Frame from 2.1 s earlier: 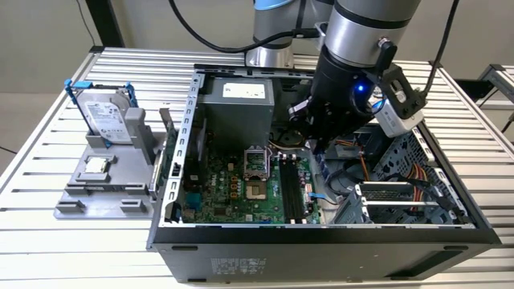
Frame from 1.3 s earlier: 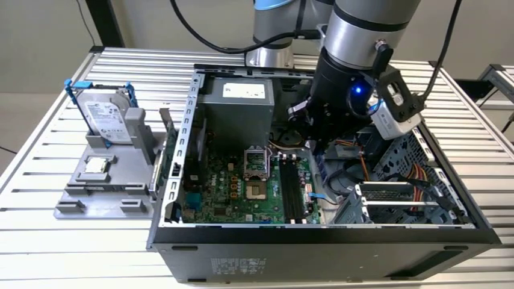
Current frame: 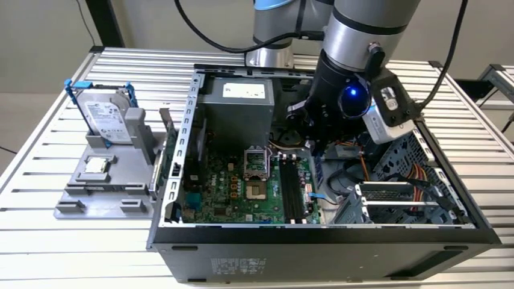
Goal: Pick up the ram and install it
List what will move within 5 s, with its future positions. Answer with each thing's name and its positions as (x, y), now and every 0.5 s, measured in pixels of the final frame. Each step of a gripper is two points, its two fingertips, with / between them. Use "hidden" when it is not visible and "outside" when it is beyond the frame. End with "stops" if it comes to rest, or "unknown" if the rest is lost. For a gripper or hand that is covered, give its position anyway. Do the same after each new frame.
blue RAM stick: (316, 156) (315, 158) (315, 159) (314, 160) (314, 161) (314, 161) (314, 161) (313, 163) (312, 164) stops
gripper: (316, 152)/(316, 152) (315, 153)/(315, 153) (315, 155)/(315, 155) (314, 156)/(314, 156) (314, 157)/(314, 157) (314, 157)/(314, 157) (313, 158)/(313, 158) (313, 159)/(313, 159) (313, 160)/(313, 160) (312, 161)/(312, 161) (310, 163)/(310, 163)

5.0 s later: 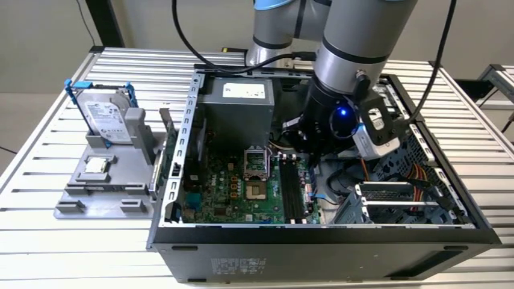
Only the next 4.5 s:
blue RAM stick: (311, 167) (310, 169) (309, 170) (309, 172) (308, 174) (307, 175) (306, 177) stops
gripper: (310, 163)/(310, 163) (310, 165)/(310, 165) (309, 167)/(309, 167) (308, 168)/(308, 168) (308, 170)/(308, 170) (307, 172)/(307, 172) (307, 173)/(307, 173) stops

